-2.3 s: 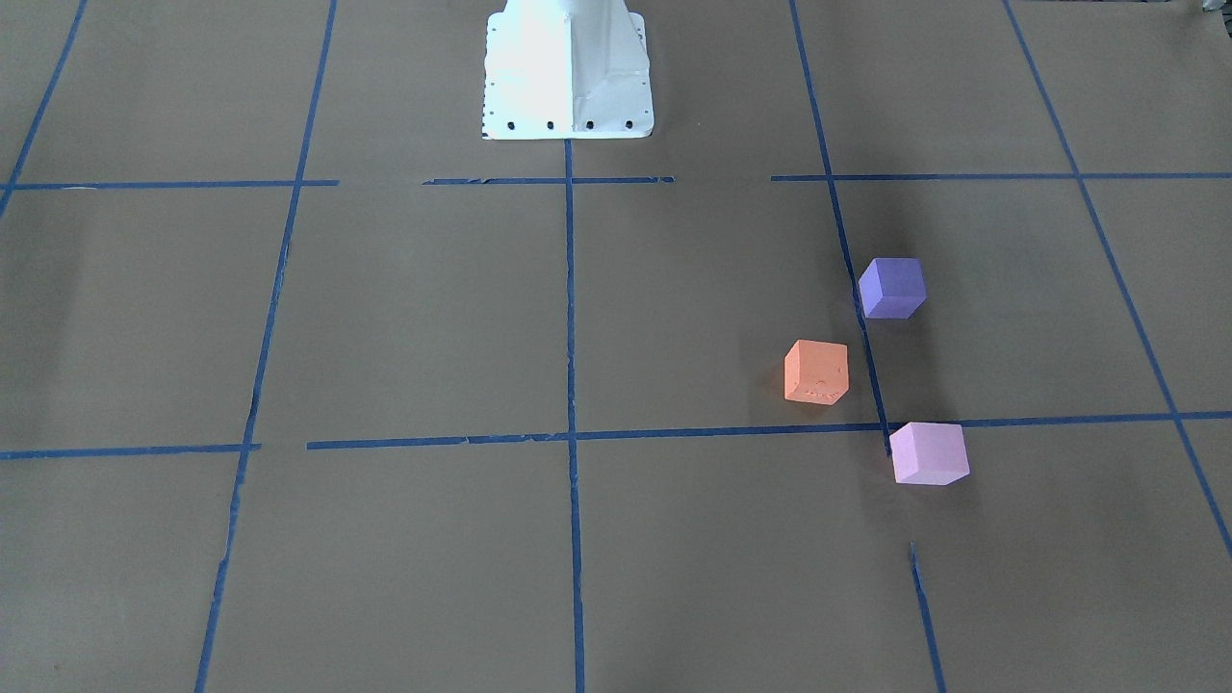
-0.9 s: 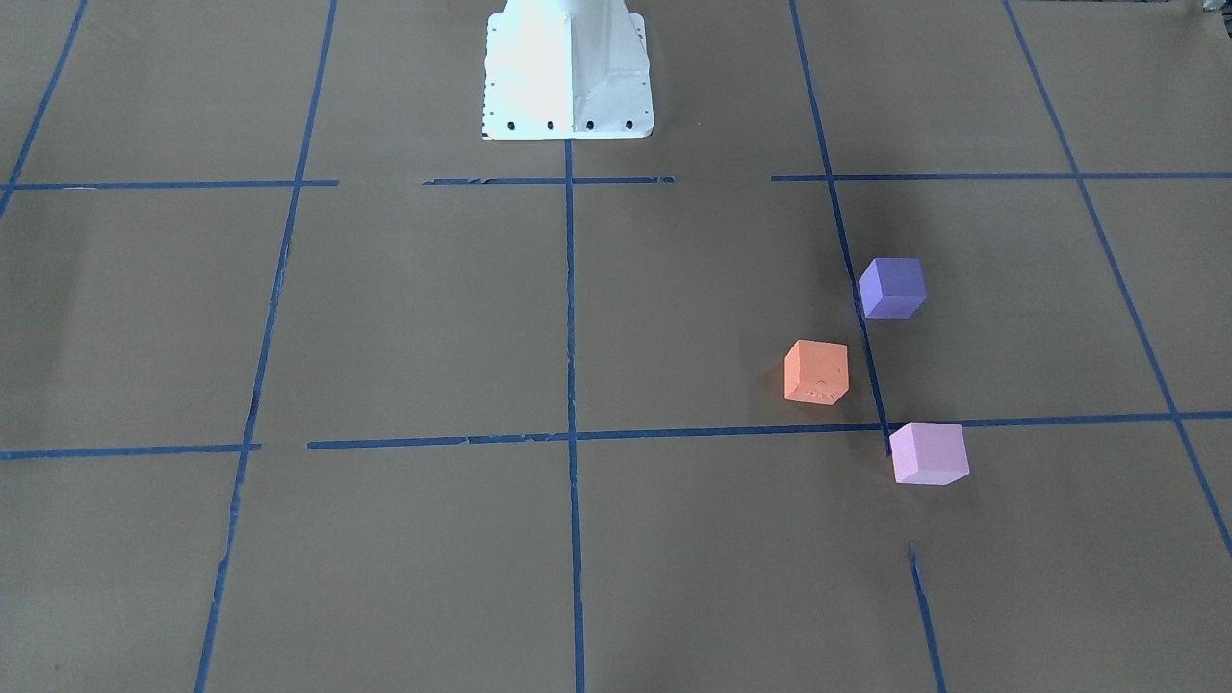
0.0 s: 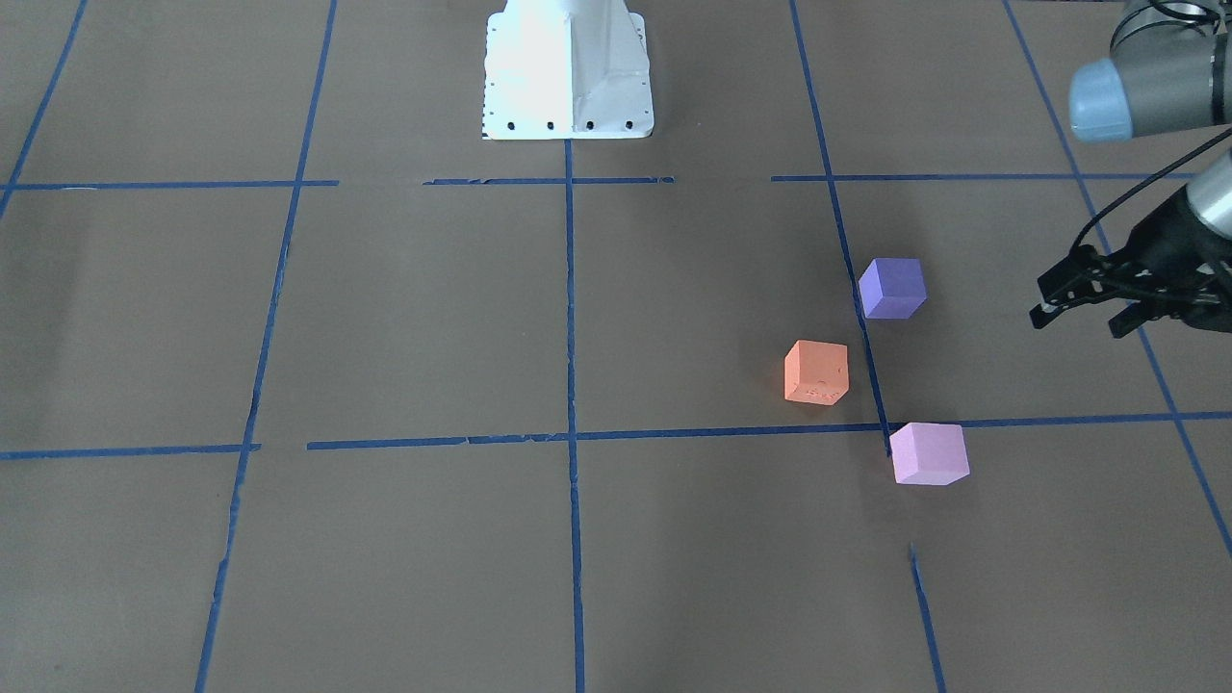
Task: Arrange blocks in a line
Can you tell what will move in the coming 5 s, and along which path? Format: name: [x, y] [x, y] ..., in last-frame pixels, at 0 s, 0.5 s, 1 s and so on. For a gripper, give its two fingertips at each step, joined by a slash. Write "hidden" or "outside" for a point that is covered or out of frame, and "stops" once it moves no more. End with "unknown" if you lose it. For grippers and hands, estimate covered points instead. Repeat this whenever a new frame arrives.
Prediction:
orange block: [816, 372] [816, 372] [816, 372] [816, 372] [816, 372] [824, 371] [843, 369] [862, 368] [889, 364] [918, 359] [935, 357]
robot's left gripper: [1058, 347]/[981, 336] [916, 352]/[841, 341] [887, 359]/[815, 352] [864, 367]/[796, 356] [855, 378]/[788, 367] [841, 381]/[784, 371] [832, 381]/[789, 374] [902, 367]/[856, 362] [963, 344]/[917, 339] [966, 353]/[922, 350] [948, 368]/[906, 364]

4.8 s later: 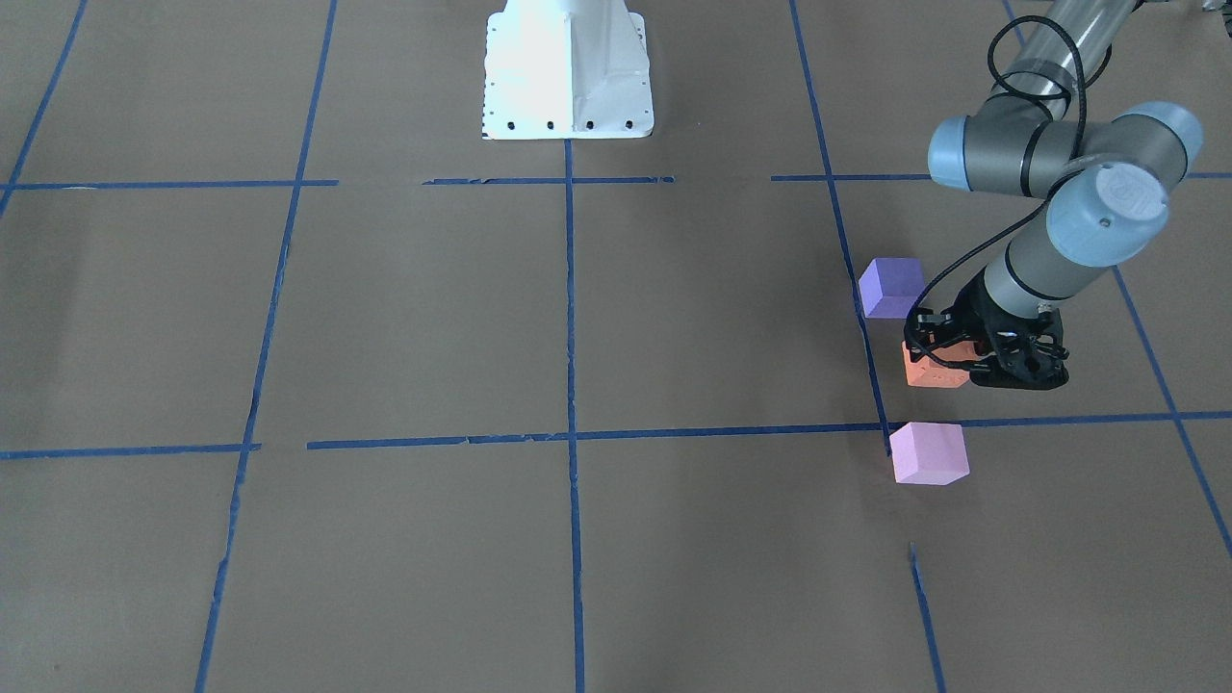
robot's left gripper: [956, 363]/[913, 359] [938, 371]/[896, 367] [936, 371]/[894, 367] [934, 371]/[893, 366] [935, 371]/[892, 367] [943, 372]/[887, 365] [951, 372]/[885, 364] [970, 373]/[901, 365] [981, 358]/[909, 352] [999, 350]/[921, 344] [1198, 357]/[1110, 346]

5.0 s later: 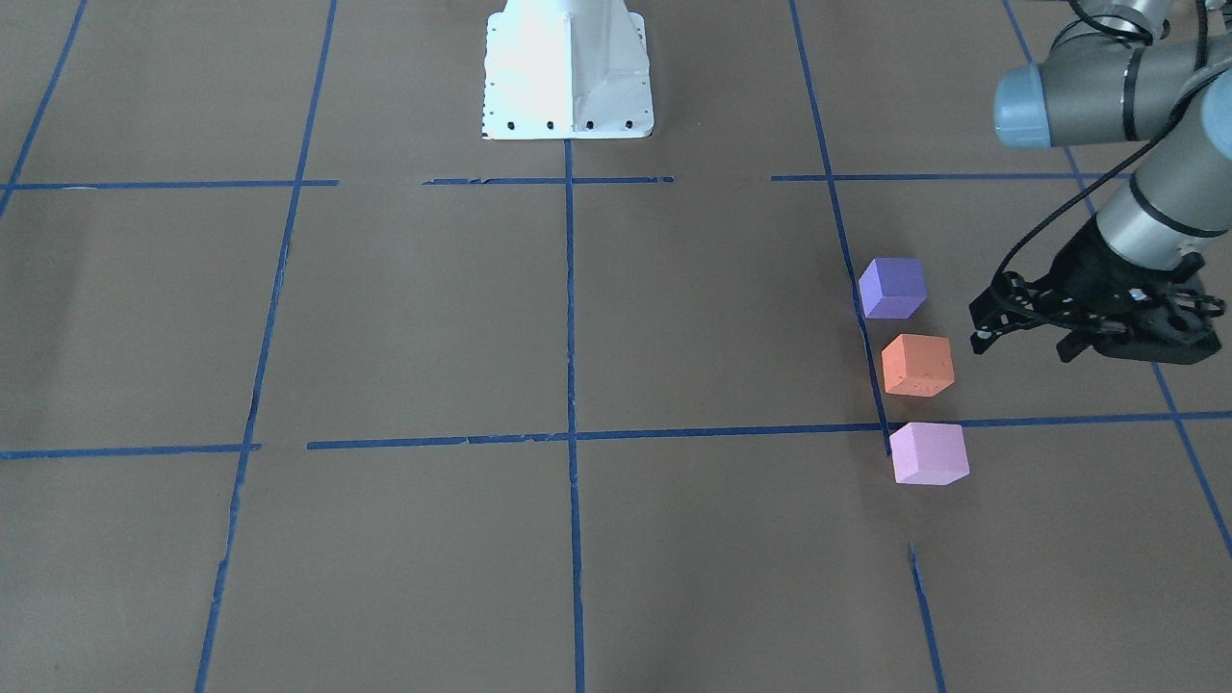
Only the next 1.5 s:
robot's left gripper: [1177, 359]/[1090, 348] outside outside outside

